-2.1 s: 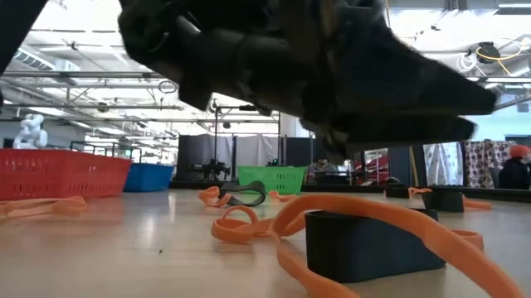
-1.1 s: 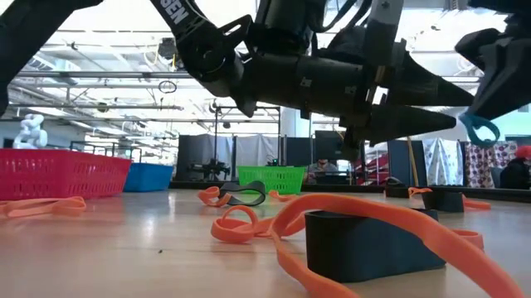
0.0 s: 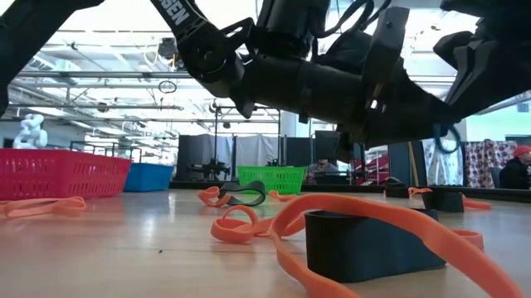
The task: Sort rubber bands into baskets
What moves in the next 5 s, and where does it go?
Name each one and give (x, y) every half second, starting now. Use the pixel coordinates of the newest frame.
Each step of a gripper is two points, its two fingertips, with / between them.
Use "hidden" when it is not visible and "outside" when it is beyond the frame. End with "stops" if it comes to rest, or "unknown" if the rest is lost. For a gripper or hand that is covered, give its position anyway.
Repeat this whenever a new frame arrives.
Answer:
blue rubber band: (447, 137) (439, 140) (309, 122) (193, 119) (146, 147) (133, 156) hidden hidden hidden hidden hidden
robot's left gripper: (451, 124)/(463, 111) (457, 121)/(457, 120) (373, 116)/(373, 116) (158, 94)/(158, 94) (147, 139)/(147, 139) (133, 147)/(136, 151) (143, 134)/(148, 139) (216, 99)/(212, 87) (233, 142)/(229, 141) (291, 185)/(275, 182) (300, 238)/(284, 242)
robot's right gripper: (441, 122)/(441, 122) (454, 128)/(448, 126) (434, 117)/(423, 112) (434, 141)/(425, 132) (412, 139)/(406, 130) (409, 139)/(403, 130) (393, 135)/(390, 128) (389, 134)/(388, 128) (390, 135)/(389, 129) (386, 134)/(386, 129) (380, 136)/(380, 130)

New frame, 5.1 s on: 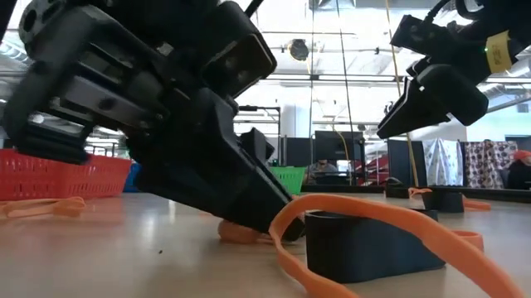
orange rubber band: (258, 227) (211, 138) hidden hidden hidden hidden hidden hidden hidden hidden hidden
orange rubber band: (46, 207) (46, 207) (46, 207) (46, 207) (46, 207) (46, 207) (46, 207) (57, 197) (86, 171) (97, 129) hidden
robot's left gripper: (296, 237)/(284, 239) (236, 142)/(236, 142) (99, 127)/(99, 127) (73, 148)/(73, 149) (82, 149)/(76, 156) (113, 134)/(105, 141) (127, 105)/(104, 92) (63, 219)/(26, 223) (80, 201)/(79, 202) (125, 105)/(125, 105) (80, 150)/(78, 153)
robot's right gripper: (379, 136)/(380, 130) (377, 136)/(377, 129) (374, 133)/(375, 128) (373, 133)/(374, 127) (373, 133)/(374, 127) (367, 134)/(370, 129) (365, 135)/(368, 129) (365, 135)/(368, 129) (365, 135)/(368, 129) (365, 135)/(368, 129) (362, 129)/(366, 123)

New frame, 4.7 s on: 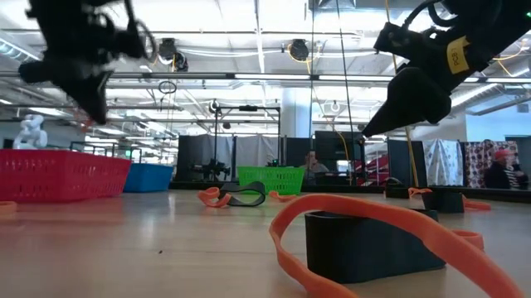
orange rubber band: (420, 193) (420, 193) (420, 193) (420, 193) (420, 193) (416, 195) (416, 195) (417, 194) (417, 194) (412, 190) (335, 155)
robot's left gripper: (103, 124)/(103, 124) (74, 154)/(69, 159) (120, 130)/(117, 134) (170, 40)/(155, 24) (159, 36)/(141, 20) (160, 38)/(141, 23) (160, 59)/(141, 45) (160, 72)/(142, 58) (161, 72)/(143, 59) (163, 72)/(145, 61) (167, 57)/(149, 47)
robot's right gripper: (365, 135)/(368, 129) (357, 121)/(365, 115) (369, 149)/(377, 144) (406, 172)/(417, 168) (409, 189)/(421, 186) (412, 199)/(416, 198) (400, 186)/(407, 185) (401, 191)/(422, 188) (403, 196)/(422, 194) (397, 189)/(397, 189) (330, 148)/(330, 148)

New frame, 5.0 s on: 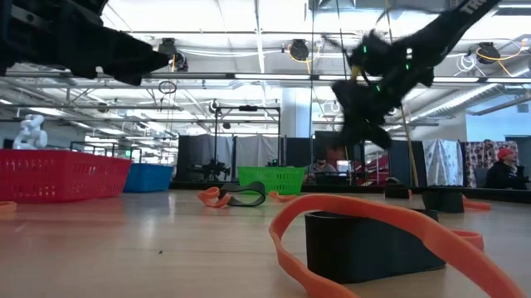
orange rubber band: (335, 155) (300, 77) (280, 88) (282, 98) (274, 122) (144, 124) (94, 137) (84, 150) hidden hidden hidden
robot's left gripper: (167, 57)/(149, 47) (217, 53)/(197, 39) (279, 73)/(255, 59) (273, 89)/(262, 84) (267, 102)/(266, 101) (156, 106)/(156, 106) (92, 131)/(92, 131) (85, 148)/(83, 149) (76, 153)/(72, 155) (96, 148)/(93, 150) (191, 66)/(187, 60)
robot's right gripper: (330, 148)/(330, 148) (299, 58)/(299, 58) (285, 54)/(285, 54) (284, 66)/(283, 68) (274, 86)/(271, 102) (284, 113)/(278, 133) (282, 107)/(274, 126) (276, 112)/(269, 128) (275, 112)/(269, 129) (413, 34)/(395, 86) outside

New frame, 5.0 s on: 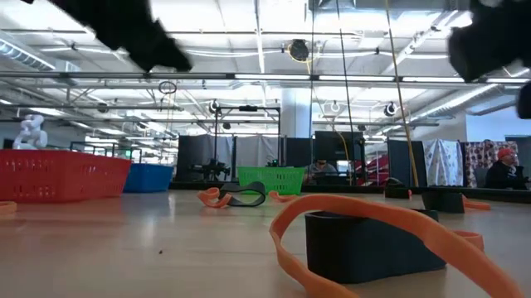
orange rubber band: hidden hidden hidden hidden (387, 81) (380, 92) (377, 100) (381, 94) (363, 109) (352, 112) (195, 118)
robot's left gripper: (191, 66)/(187, 60) (250, 45)/(246, 39) (254, 46)/(250, 40) (265, 38)/(259, 27) (337, 99)/(340, 86) (367, 119)/(372, 107) (370, 103)/(374, 90) (380, 66)/(384, 51) (380, 102)/(383, 96) (373, 103)/(373, 103) (221, 117)/(221, 117)
robot's right gripper: outside outside outside outside (405, 105)/(405, 105) (366, 89)/(366, 89) (360, 92)/(360, 92) (354, 95)/(354, 95) (353, 94)/(353, 94) (362, 97)/(359, 101) (364, 101)/(358, 108)

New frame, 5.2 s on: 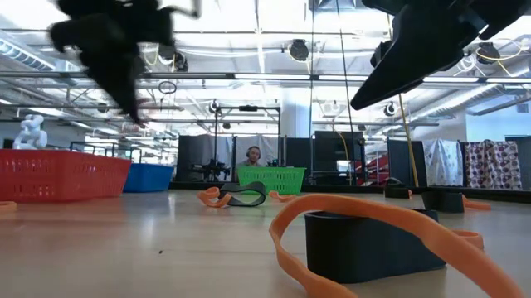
orange rubber band: (133, 121) (83, 132) hidden hidden hidden hidden hidden hidden hidden hidden hidden
robot's left gripper: (142, 123)/(142, 123) (86, 138)/(85, 139) (72, 140)/(67, 142) (158, 108)/(160, 106) (273, 107)/(276, 109) (280, 177)/(276, 182) (281, 193)/(277, 196) (286, 201)/(284, 203) (273, 153)/(273, 153) (270, 175)/(267, 178) (284, 199)/(280, 208)
robot's right gripper: (359, 101)/(353, 107) (360, 103)/(354, 107) (359, 102)/(353, 106) (344, 99)/(343, 100) (348, 104)/(347, 106) (356, 113)/(355, 114) (368, 137)/(366, 134) (364, 135)/(362, 133) (362, 133)/(360, 131) (356, 126)/(355, 125) (363, 137)/(360, 134)

